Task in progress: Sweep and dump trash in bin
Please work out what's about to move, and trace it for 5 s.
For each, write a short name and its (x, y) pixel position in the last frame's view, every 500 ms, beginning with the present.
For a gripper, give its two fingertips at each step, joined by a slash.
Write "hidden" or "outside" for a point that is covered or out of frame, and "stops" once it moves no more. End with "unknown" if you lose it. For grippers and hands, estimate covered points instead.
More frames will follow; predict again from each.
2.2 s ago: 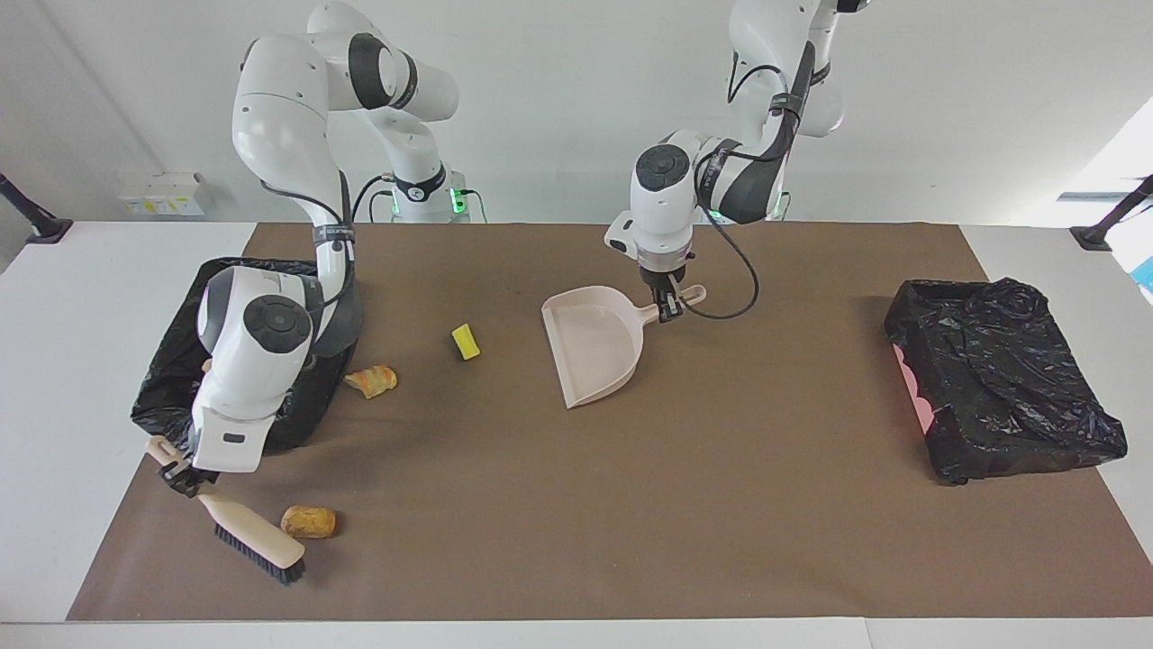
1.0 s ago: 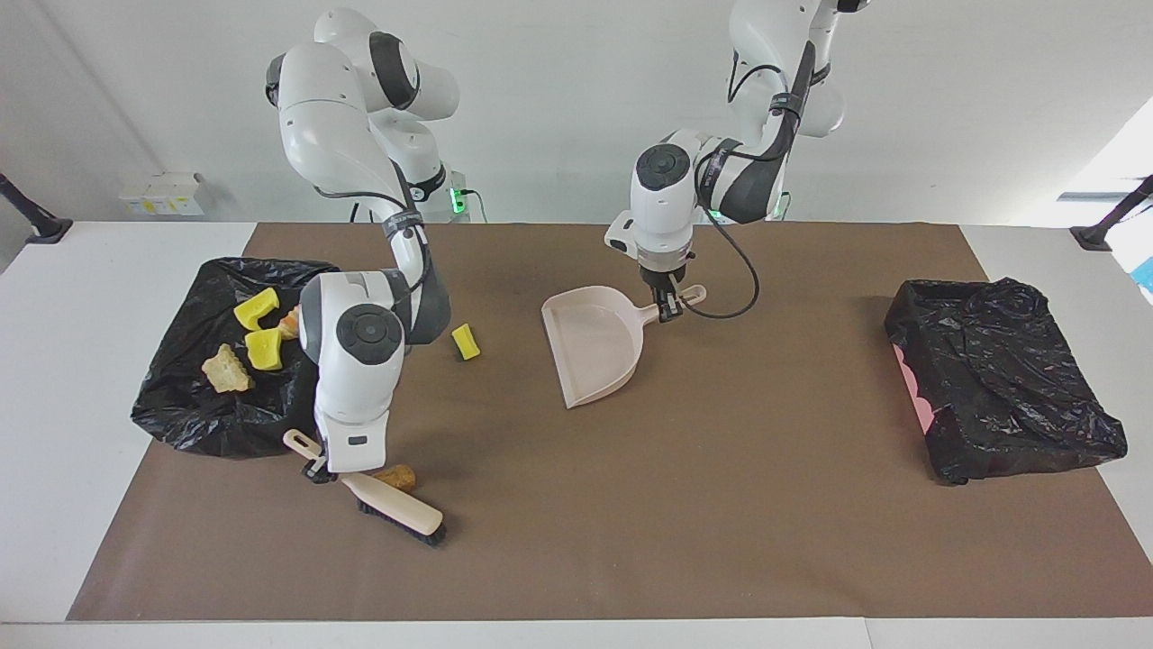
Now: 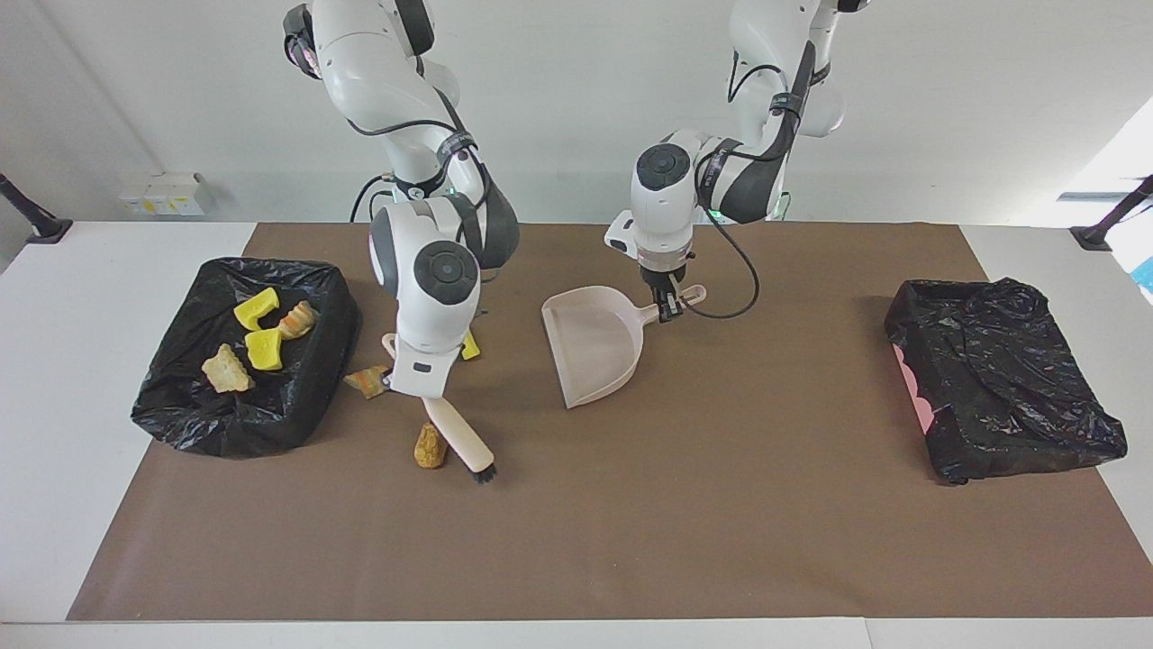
beige hand brush with black bristles: (450, 425) (387, 415) (369, 380) (365, 353) (397, 353) (434, 353) (409, 367) (382, 407) (422, 420) (488, 396) (555, 359)
golden-brown oblong bread piece: (431, 445) (434, 443) (434, 443) (434, 443) (434, 443) (434, 443) (434, 443) (435, 443) (453, 434) (518, 411) (598, 376)
small croissant: (371, 380) (371, 380) (371, 380) (376, 381) (399, 386) (449, 390) (465, 391) (465, 391) (471, 389) (511, 372) (569, 341)
robot's right gripper: (414, 387)/(427, 380) (368, 358)/(383, 356) (376, 315)/(390, 318) (372, 293)/(384, 298) (390, 306)/(402, 309) (438, 308)/(451, 308) (396, 315)/(411, 314) (361, 358)/(376, 355) (397, 376)/(411, 373) (479, 348)/(492, 344) (543, 312)/(555, 307)

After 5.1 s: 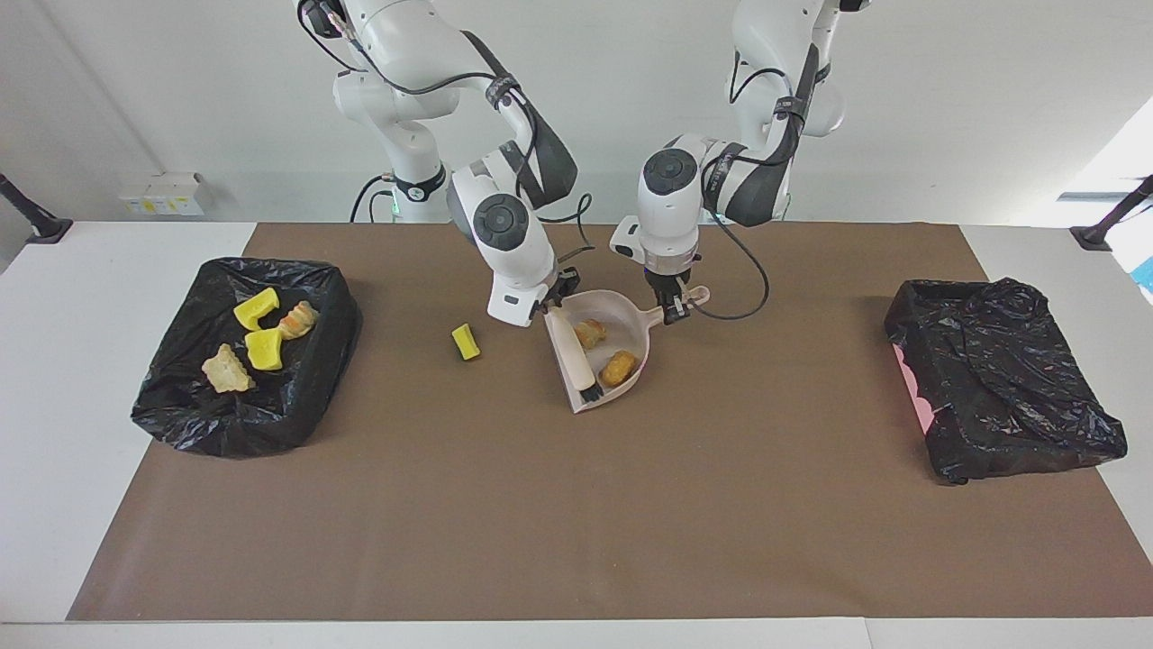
beige hand brush with black bristles: (571, 350) (491, 338) (405, 324) (420, 322) (489, 321) (550, 319) (534, 311) (516, 300) (538, 275) (579, 249) (602, 262)
pale pink dustpan: (603, 343) (603, 344) (603, 342) (602, 339) (600, 336) (600, 335) (610, 339) (625, 342) (689, 333) (825, 312) (946, 290)
golden-brown oblong bread piece: (618, 368) (616, 366) (612, 364) (611, 359) (608, 357) (607, 357) (618, 363) (632, 368) (698, 360) (842, 338) (980, 310)
small croissant: (584, 334) (584, 334) (584, 332) (582, 329) (580, 325) (594, 323) (611, 326) (628, 330) (691, 322) (822, 298) (936, 274)
yellow sponge piece: (465, 341) (465, 341) (465, 341) (465, 341) (513, 341) (569, 339) (582, 345) (592, 349) (656, 337) (796, 312) (924, 290)
robot's left gripper: (665, 311)/(671, 324) (665, 312)/(670, 324) (664, 314)/(669, 326) (663, 311)/(667, 323) (661, 309)/(665, 321) (662, 310)/(666, 322) (677, 316)/(681, 329) (693, 322)/(696, 335) (776, 310)/(781, 324) (915, 285)/(924, 298) (1040, 242)/(1058, 253)
robot's right gripper: (549, 308)/(560, 302) (478, 291)/(491, 288) (403, 273)/(417, 272) (425, 280)/(437, 279) (502, 279)/(514, 278) (558, 278)/(570, 277) (528, 267)/(541, 266) (510, 250)/(523, 249) (536, 222)/(548, 221) (575, 212)/(587, 212) (599, 232)/(610, 232)

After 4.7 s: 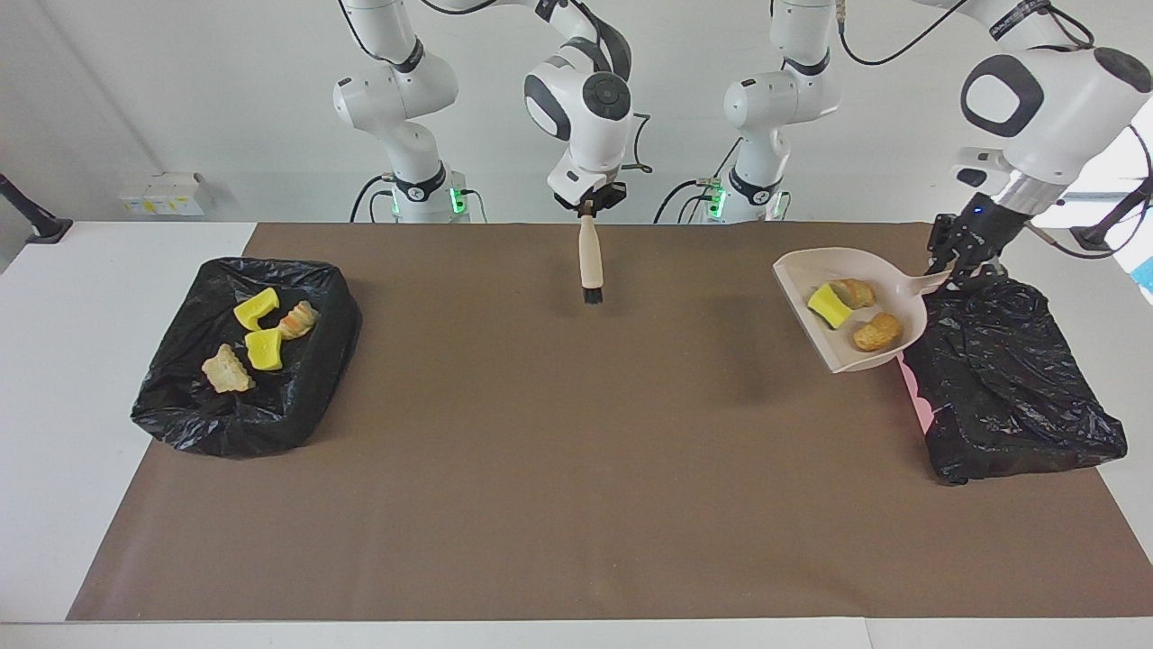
pale pink dustpan: (856, 306) (986, 284) (1051, 293) (1071, 309) (1070, 309) (1089, 297) (1099, 294) (1017, 321) (898, 358) (783, 374) (702, 396)
golden-brown oblong bread piece: (877, 332) (1026, 302) (1094, 310) (1073, 333) (995, 383) (976, 404) (976, 406) hidden (976, 406) stops
small croissant: (852, 292) (974, 267) (1039, 273) (1029, 293) (979, 310) (967, 317) (967, 317) hidden (967, 317) stops
yellow sponge piece: (829, 306) (966, 284) (1029, 298) (1024, 322) (995, 336) (992, 336) (993, 335) hidden (993, 335) stops
robot's left gripper: (957, 275)/(969, 287) (1069, 225)/(1089, 235) outside (1151, 240)/outside (1144, 241)/outside outside outside (1091, 235)/(1112, 244) (921, 278)/(942, 284) (778, 295)/(798, 298) (648, 337)/(665, 337)
robot's right gripper: (590, 221)/(602, 220) (596, 233)/(613, 232) (578, 224)/(621, 226) (537, 227)/(588, 227) (468, 235)/(523, 227) (362, 233)/(424, 227) (311, 233)/(376, 230) (311, 230)/(377, 227) (271, 217)/(339, 217) (267, 209)/(336, 209) (259, 210)/(327, 210)

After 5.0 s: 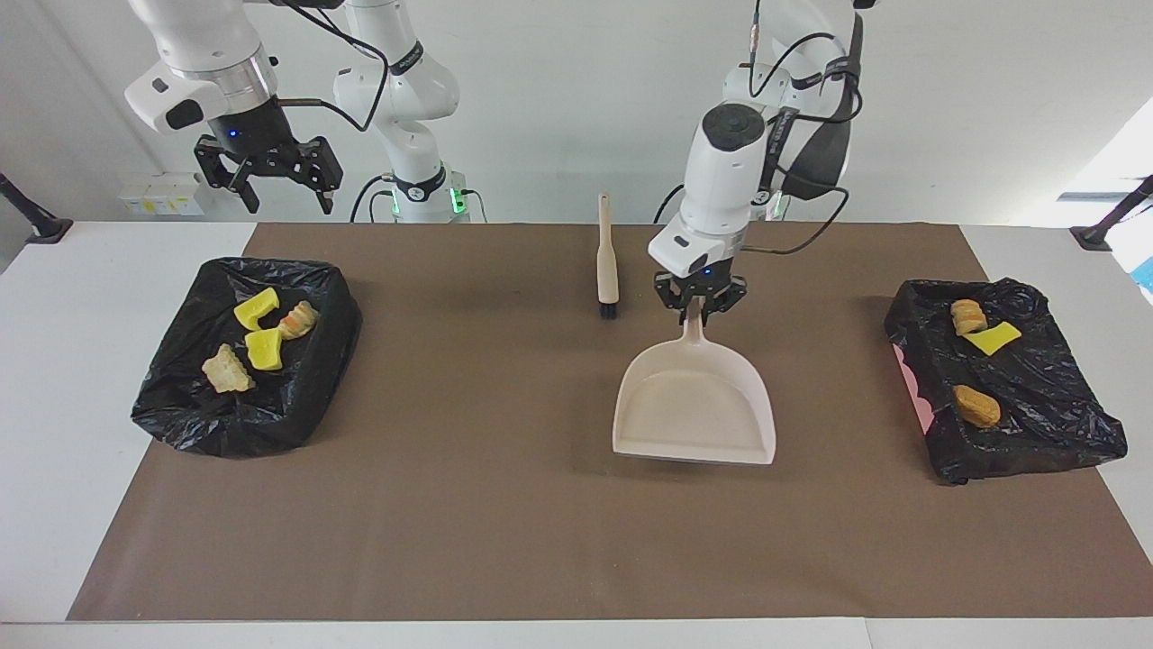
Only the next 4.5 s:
pale pink dustpan: (694, 398) (665, 418) (636, 438) (608, 458) stops
robot's left gripper: (640, 340)/(657, 341) (613, 358)/(630, 359) (603, 383)/(619, 385) (591, 384)/(628, 386) (617, 356)/(669, 358) (739, 287)/(797, 291) (847, 225)/(912, 228) (905, 196)/(974, 203) (911, 189)/(980, 195) (908, 185)/(977, 192)
robot's right gripper: (260, 210)/(327, 210) (264, 215)/(330, 218) (258, 230)/(324, 234) stops

